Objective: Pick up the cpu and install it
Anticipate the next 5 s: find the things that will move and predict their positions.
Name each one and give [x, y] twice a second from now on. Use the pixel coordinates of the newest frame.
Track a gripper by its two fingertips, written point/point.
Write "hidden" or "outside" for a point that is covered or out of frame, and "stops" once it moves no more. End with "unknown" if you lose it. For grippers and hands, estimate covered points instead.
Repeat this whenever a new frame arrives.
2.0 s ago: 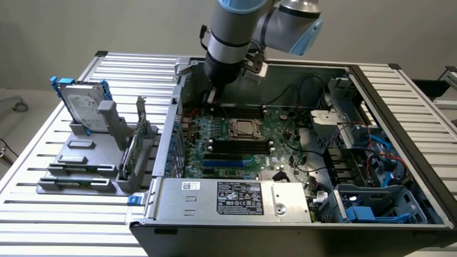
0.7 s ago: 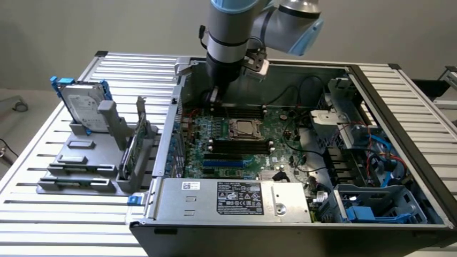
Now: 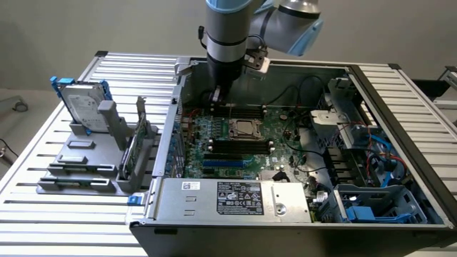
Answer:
thin metal CPU socket lever: [231, 112] [236, 112] [239, 112] stops
gripper: [223, 103]/[223, 103] [226, 103]/[226, 103] [228, 103]/[228, 103] [229, 105]/[229, 105] [229, 108]/[230, 108] [230, 110]/[230, 110] [231, 112]/[232, 111] stops

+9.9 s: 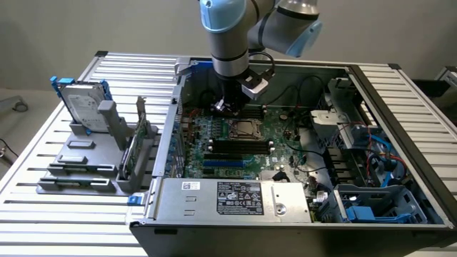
gripper: [239, 117]/[239, 117] [240, 117]/[240, 117] [241, 117]/[242, 117] [242, 118]/[243, 117] [244, 118]/[244, 117] [245, 117]/[245, 117] [246, 117]/[246, 117] stops

